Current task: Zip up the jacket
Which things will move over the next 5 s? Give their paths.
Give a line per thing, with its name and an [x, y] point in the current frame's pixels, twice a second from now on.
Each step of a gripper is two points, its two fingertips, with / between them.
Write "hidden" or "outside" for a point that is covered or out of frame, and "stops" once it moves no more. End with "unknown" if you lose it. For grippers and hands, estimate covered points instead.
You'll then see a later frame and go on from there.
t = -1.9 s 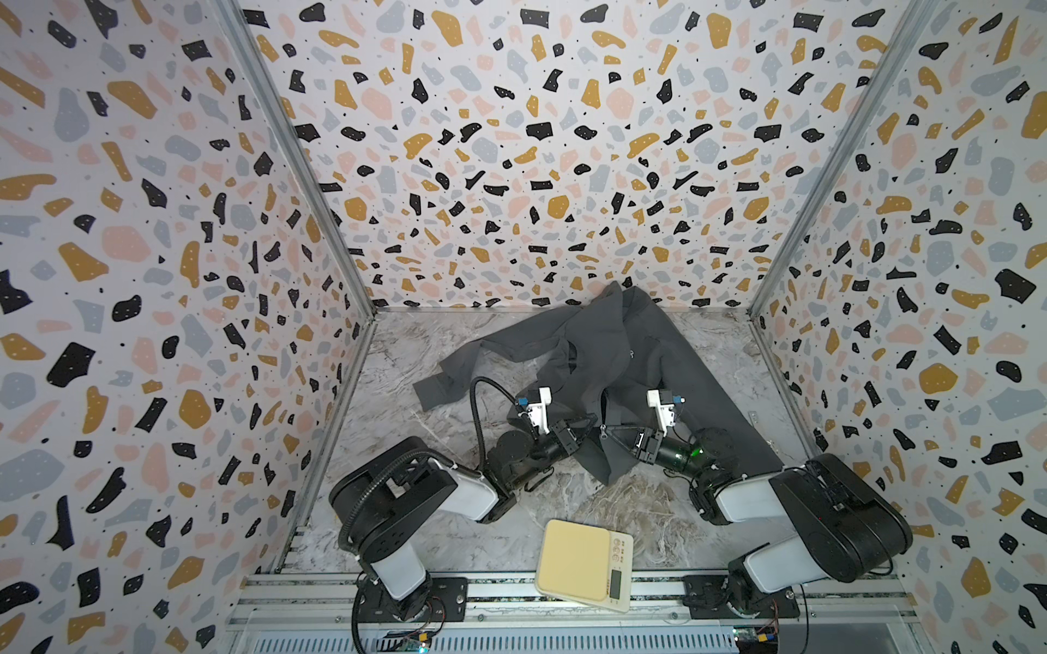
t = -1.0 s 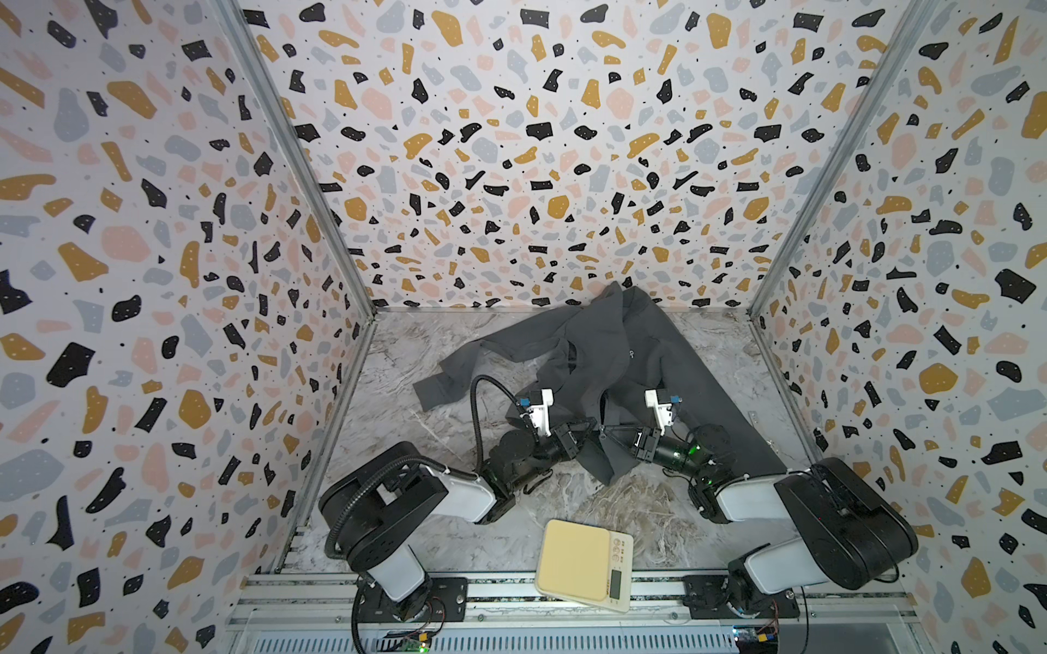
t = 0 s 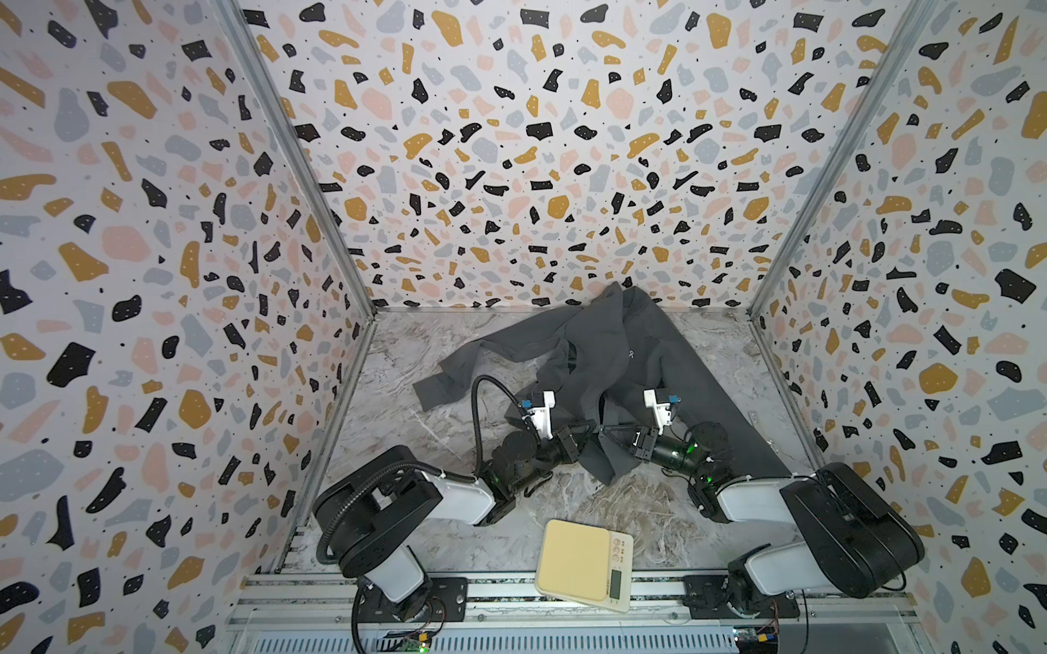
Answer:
left gripper: [597, 425]/[599, 430] [595, 425]/[597, 430] [594, 427]/[595, 432] [594, 438]/[595, 445] [589, 451]/[591, 456] [585, 457]/[587, 462] stops
right gripper: [602, 425]/[600, 430] [600, 423]/[599, 428] [599, 423]/[597, 428] [604, 427]/[602, 432] [618, 454]/[616, 464] [611, 467]/[611, 479] [598, 469]/[599, 481] [593, 469]/[594, 481] [589, 466]/[591, 476] stops

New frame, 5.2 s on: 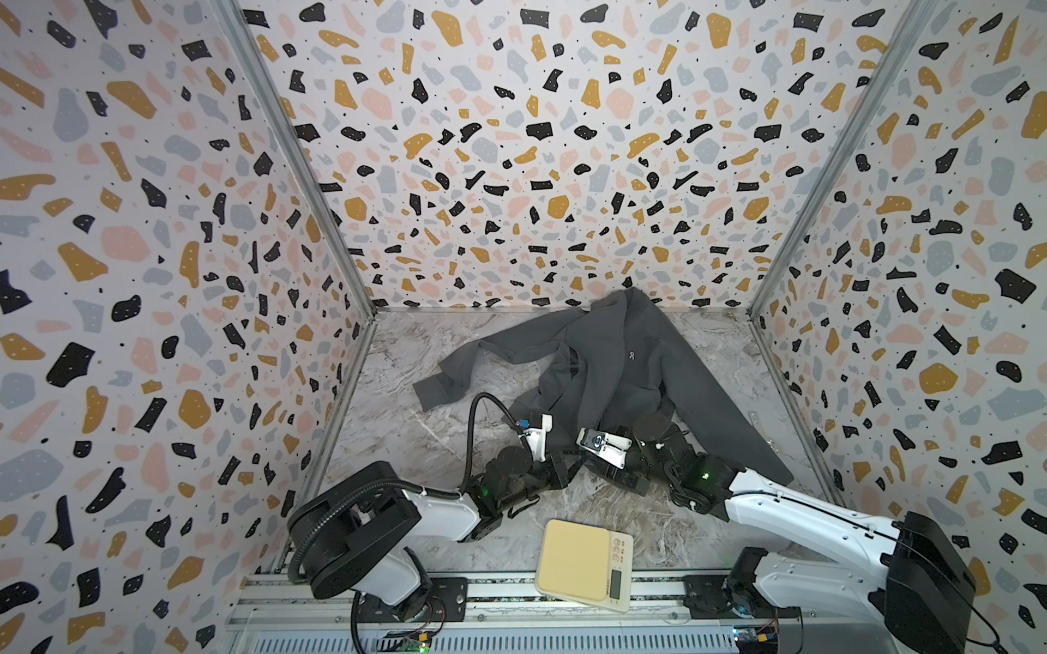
left gripper: [581, 456]/[582, 461] [580, 456]/[582, 461] [579, 456]/[581, 460] [580, 458]/[582, 463] [585, 465]/[587, 471] [588, 463]/[591, 469] [586, 451]/[589, 457] [586, 445]/[589, 451] [579, 454]/[582, 461] [568, 460]/[571, 467] [552, 461]/[555, 467]
right gripper: [586, 458]/[586, 466] [584, 458]/[586, 467] [583, 457]/[585, 465] [585, 452]/[586, 459] [590, 446]/[590, 453] [593, 443]/[593, 450] [594, 443]/[594, 449] [594, 441]/[594, 448] [591, 441]/[591, 447] [599, 411]/[599, 418] [619, 366]/[619, 373]

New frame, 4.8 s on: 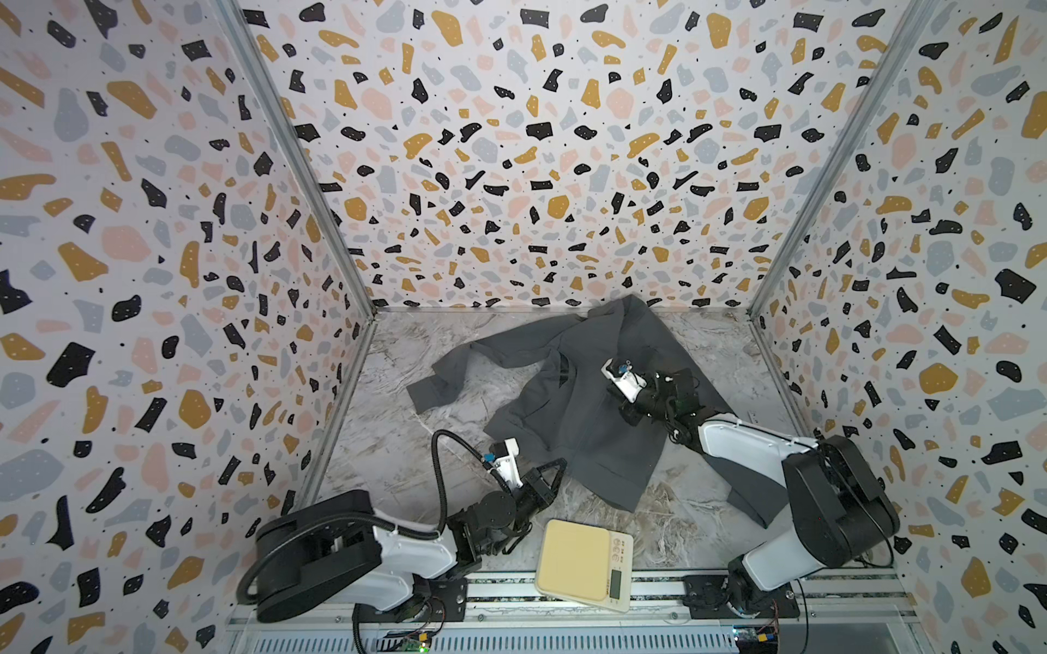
dark grey jacket: [609, 399] [610, 404] [610, 407] [610, 407] [609, 407] [608, 407] [607, 407] [601, 393] [587, 380] stops
left gripper: [563, 459]/[566, 466] [540, 462]/[543, 467] [526, 466]/[530, 471] [545, 446]/[551, 468] [554, 410]/[561, 438] [548, 370]/[552, 391] [545, 346]/[547, 360] [544, 331]/[545, 340] [504, 329]/[505, 336] [487, 334]/[490, 340] [505, 373]/[507, 387]
right gripper: [609, 386]/[609, 392] [630, 344]/[632, 350] [635, 328]/[636, 334] [651, 302]/[651, 318] [662, 319]/[662, 340] [665, 371]/[663, 391] [660, 401]/[660, 415] [677, 392]/[677, 401] [684, 353]/[684, 360] [681, 339]/[681, 345] [670, 382]/[665, 396]

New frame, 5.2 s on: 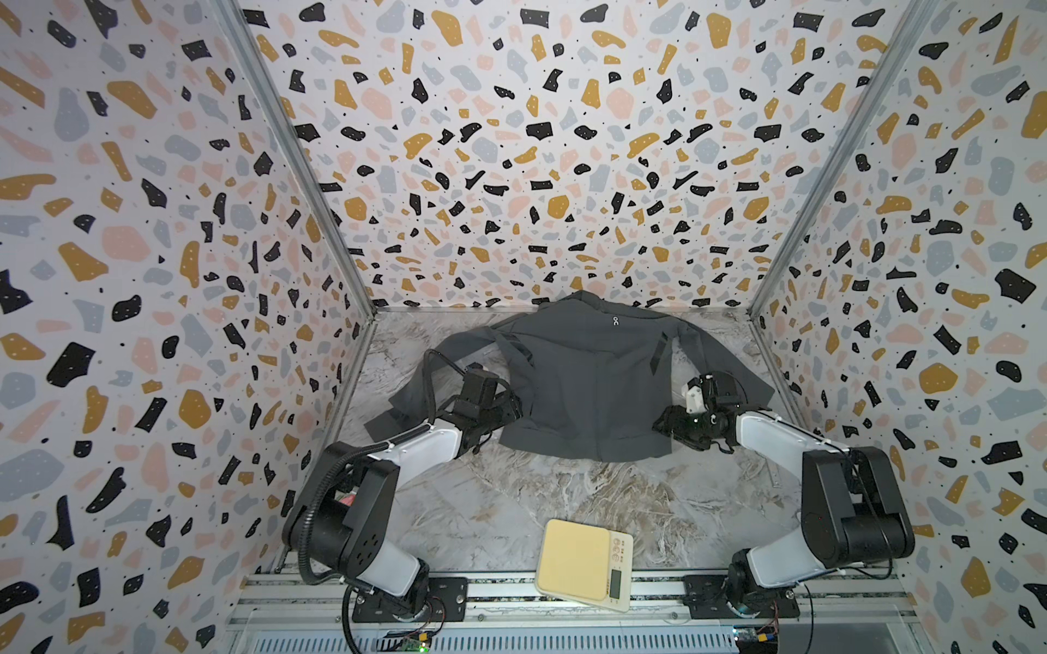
dark grey jacket: [586, 376] [582, 388] [579, 399] [579, 401] [577, 401] [577, 400] [582, 399] [576, 404] [569, 409] stops
left gripper: [517, 397]/[519, 415] [515, 435]/[515, 446] [513, 419]/[514, 434] [529, 342]/[532, 361] [525, 342]/[527, 352] [506, 342]/[506, 351] [497, 325]/[499, 334] [501, 335]/[502, 343] [505, 345]/[505, 353] [484, 349]/[487, 364] [461, 348]/[470, 373]
right gripper: [663, 410]/[654, 428] [661, 444]/[656, 452] [662, 417]/[656, 427] [652, 327]/[645, 340] [632, 334]/[628, 342] [642, 334]/[638, 341] [651, 325]/[648, 332] [622, 334]/[619, 341] [593, 342]/[590, 350] [613, 348]/[611, 364] [663, 354]/[664, 383]

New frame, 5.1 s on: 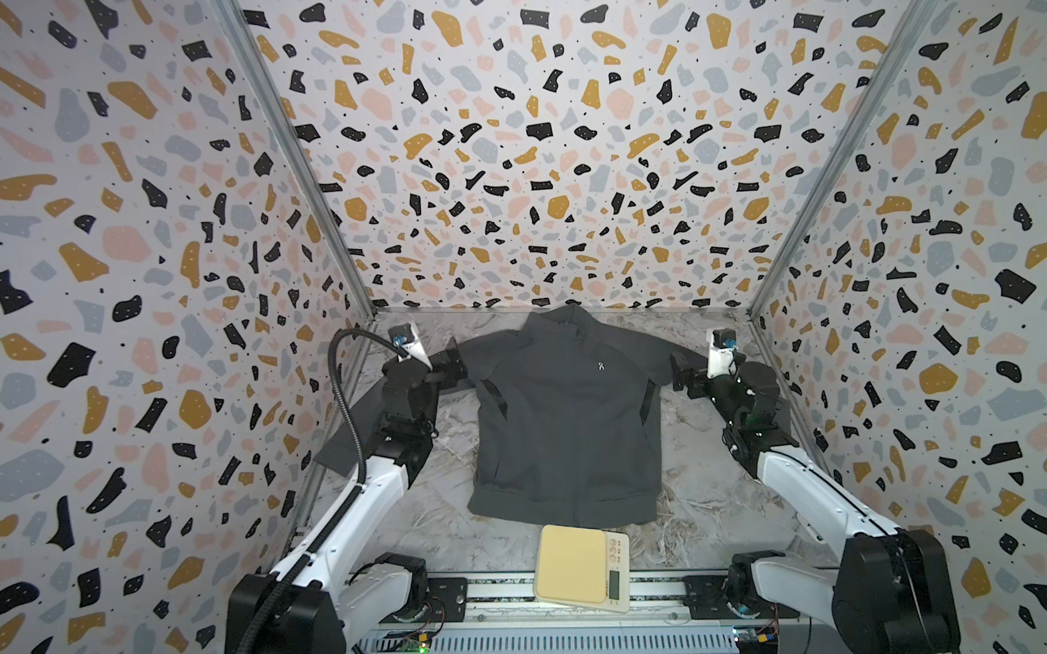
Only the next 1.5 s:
left gripper: [456, 348]/[466, 374] [445, 391]/[457, 418] [443, 408]/[455, 436] [445, 406]/[455, 433]
right gripper: [672, 355]/[674, 387] [678, 391]/[679, 423] [678, 405]/[679, 439] [680, 400]/[678, 434]

